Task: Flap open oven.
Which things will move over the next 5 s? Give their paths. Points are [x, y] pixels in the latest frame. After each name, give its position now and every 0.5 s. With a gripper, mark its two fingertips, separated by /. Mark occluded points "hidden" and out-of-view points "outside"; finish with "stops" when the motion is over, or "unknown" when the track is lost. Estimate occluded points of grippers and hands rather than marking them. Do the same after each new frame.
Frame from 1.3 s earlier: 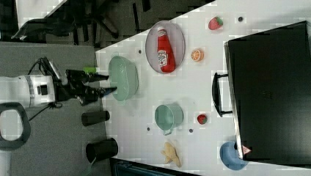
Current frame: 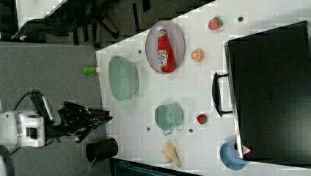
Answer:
oven door with black handle: [231, 94] [231, 94] [231, 94] [231, 94] [231, 94] [231, 94] [230, 94] [228, 93] [225, 93] [222, 93] [220, 92]
black robot gripper: [110, 112]/[113, 118] [131, 110]/[134, 115] [160, 107]/[163, 111] [194, 104]/[197, 106] [209, 102]/[211, 104] [222, 100]/[224, 102] [226, 98]/[228, 100] [223, 96]/[224, 97] [218, 95]/[219, 97] [213, 95]/[213, 97] [209, 95]/[210, 97]

